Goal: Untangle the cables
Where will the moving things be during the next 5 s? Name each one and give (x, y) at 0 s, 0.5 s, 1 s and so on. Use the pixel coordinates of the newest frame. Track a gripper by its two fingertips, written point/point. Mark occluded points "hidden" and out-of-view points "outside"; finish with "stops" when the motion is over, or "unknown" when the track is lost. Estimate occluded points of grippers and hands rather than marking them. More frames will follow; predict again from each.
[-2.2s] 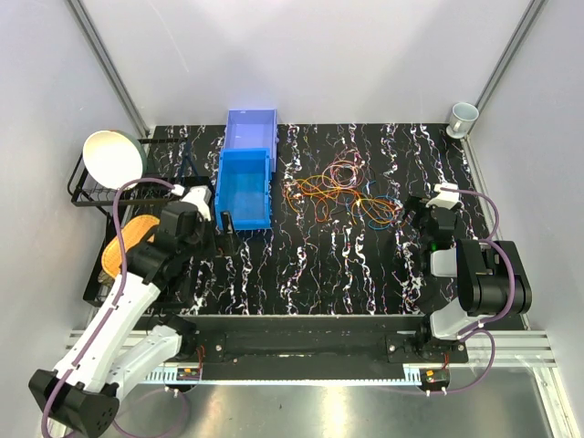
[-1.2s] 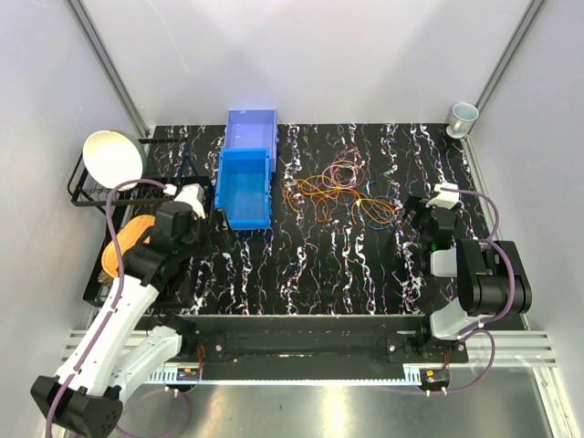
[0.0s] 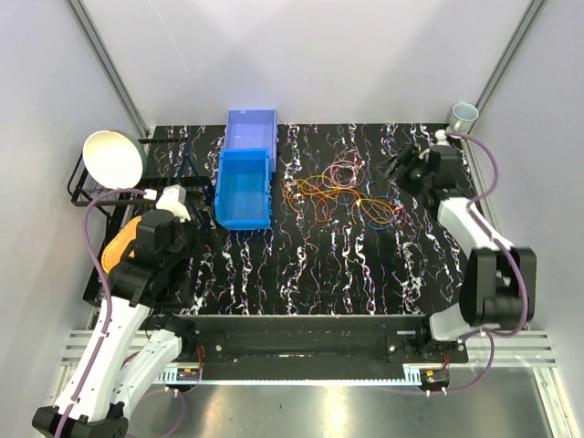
white cable: (342, 174) (342, 174) (342, 174) (334, 155) (321, 129) (333, 196) (335, 246) (338, 256) (334, 252) stops
pink cable: (344, 171) (344, 171) (344, 171) (339, 169) (320, 172) (305, 192) stops
robot's left gripper: (198, 237)/(228, 231) (197, 236)/(227, 231) (196, 236)/(226, 231) (194, 236)/(224, 230) (195, 236)/(225, 230) (222, 236)/(250, 234) (290, 253)/(317, 262) (320, 249)/(347, 261) (333, 264)/(357, 283) (334, 263)/(353, 283) (329, 256)/(343, 269)
robot's right gripper: (378, 168)/(395, 179) (354, 171)/(366, 177) (348, 175)/(356, 178) (346, 167)/(346, 167) (344, 62)/(344, 62) (344, 187)/(344, 187) (349, 228)/(366, 232) (374, 225)/(404, 236) (385, 224)/(414, 238) (383, 226)/(411, 240) (381, 229)/(410, 243)

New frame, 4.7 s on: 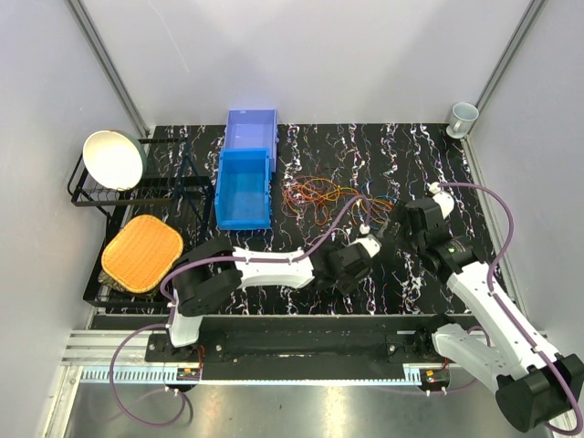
white cable: (332, 250) (332, 250) (332, 250) (328, 256) (325, 260) (324, 264) (324, 266) (324, 266) (325, 265) (328, 262) (322, 265)
robot's left gripper: (330, 262)/(347, 280) (331, 259)/(342, 271) (328, 267)/(338, 280) (330, 275)/(330, 275) (331, 255)/(332, 255) (306, 260)/(331, 271) (294, 259)/(316, 270) (302, 251)/(320, 261) (312, 240)/(326, 248) (319, 245)/(322, 247) (316, 248)/(316, 248)
robot's right gripper: (383, 228)/(411, 242) (381, 229)/(409, 243) (378, 229)/(406, 242) (377, 228)/(405, 242) (375, 225)/(403, 238) (374, 225)/(402, 238) (371, 227)/(399, 239) (369, 228)/(396, 240) stops

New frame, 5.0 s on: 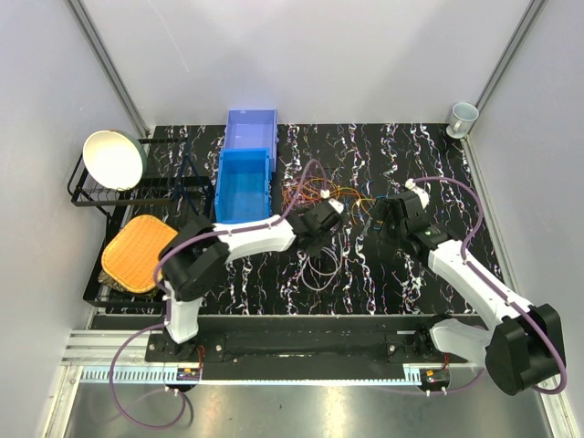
white cable: (321, 266) (298, 216) (258, 137) (253, 111) (251, 96) (255, 107) (253, 130) stops
robot's left gripper: (312, 248)/(312, 248) (274, 193)/(274, 193) (227, 114)/(227, 114) (217, 72)/(217, 72) (219, 76)/(219, 76) (233, 103)/(233, 103) (223, 109)/(249, 101) (227, 109)/(258, 103) (275, 181)/(303, 175) (290, 199)/(310, 181) (305, 202)/(323, 181)
robot's right gripper: (365, 229)/(393, 240) (364, 229)/(391, 240) (363, 231)/(390, 241) (360, 234)/(386, 244) (358, 240)/(384, 250) (354, 244)/(380, 253) (353, 244)/(379, 254) (351, 237)/(377, 246) (355, 236)/(380, 247) (359, 247)/(384, 259) (360, 252)/(385, 264)

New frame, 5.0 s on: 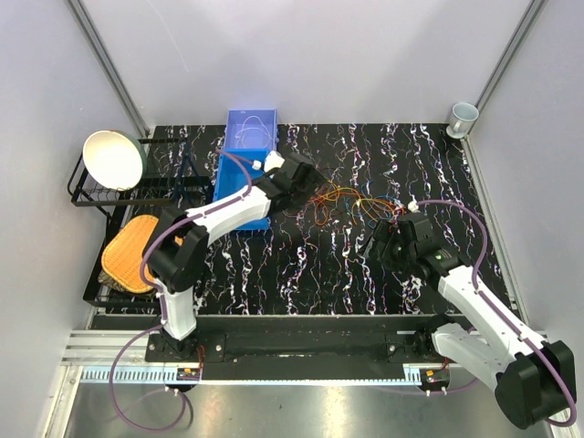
pink cable: (304, 193) (304, 193) (307, 191) (340, 167) (296, 160) (297, 234) (300, 238) (299, 243) (296, 252) stops
robot's left gripper: (305, 201)/(323, 180) (302, 204)/(319, 184) (311, 192)/(311, 192) (363, 124)/(363, 124) (298, 86)/(298, 86) (322, 188)/(322, 188) (290, 247)/(290, 247) (279, 236)/(289, 237) (280, 214)/(310, 219) (286, 219)/(312, 229) (284, 212)/(308, 222)
robot's right gripper: (360, 252)/(385, 264) (360, 252)/(386, 264) (359, 252)/(384, 263) (359, 252)/(384, 263) (363, 238)/(389, 249) (360, 244)/(385, 257) (354, 248)/(378, 261) (352, 249)/(376, 262) stops

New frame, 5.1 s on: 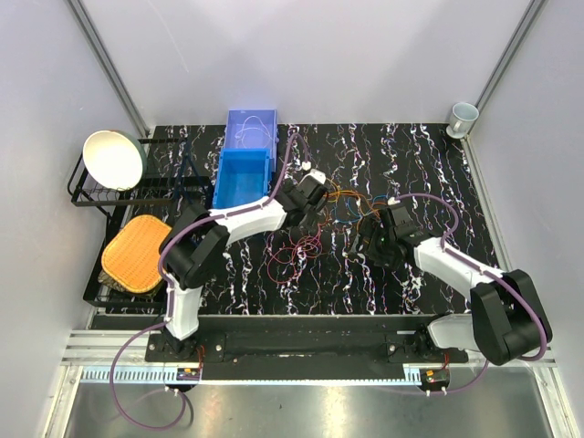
pink cable: (296, 254) (297, 250) (301, 235) (298, 187) (289, 183) (283, 185) (288, 189) (284, 192) (284, 189) (257, 181) (222, 168)
robot's left gripper: (285, 212)/(307, 221) (297, 212)/(311, 218) (303, 216)/(303, 216) (302, 153)/(302, 153) (277, 130)/(277, 130) (278, 145)/(278, 145) (281, 145)/(281, 145) (283, 141)/(283, 141) (282, 142)/(282, 142) (240, 115)/(240, 115) (199, 104)/(199, 104)
robot's right gripper: (349, 251)/(374, 262) (349, 251)/(374, 262) (347, 248)/(372, 259) (339, 248)/(362, 259) (335, 236)/(355, 245) (336, 226)/(350, 228) (321, 225)/(336, 226) (299, 225)/(318, 218) (300, 222)/(300, 222) (344, 214)/(344, 214) (349, 229)/(349, 229)

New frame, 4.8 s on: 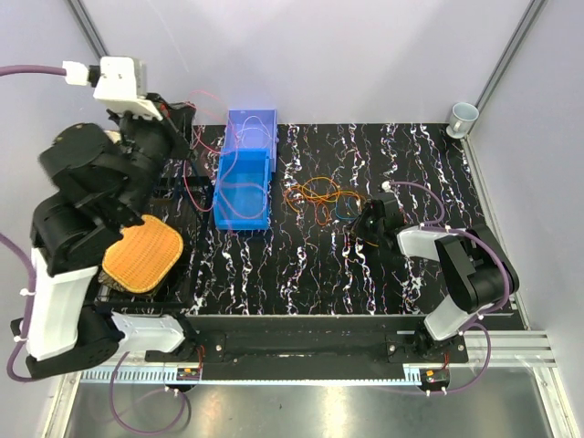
pink cable: (224, 169) (224, 163) (238, 153) (237, 173) (239, 186) (241, 189) (241, 193) stops
robot's left gripper: (196, 104)/(196, 104) (207, 102)/(207, 102) (219, 93)/(219, 93) (223, 135)/(223, 135) (230, 146)/(230, 146) (239, 161)/(239, 161) (224, 168)/(246, 159) (250, 165)/(278, 161) (281, 195)/(306, 202) (305, 210)/(327, 233) (333, 207)/(355, 232)
robot's right gripper: (347, 228)/(347, 228) (350, 224)/(350, 224) (350, 228)/(350, 228) (348, 229)/(348, 229) (348, 230)/(348, 230) (348, 232)/(348, 232) (348, 233)/(348, 233) (346, 220)/(346, 220) (345, 176)/(345, 176) (342, 179)/(342, 179) (343, 183)/(343, 183)

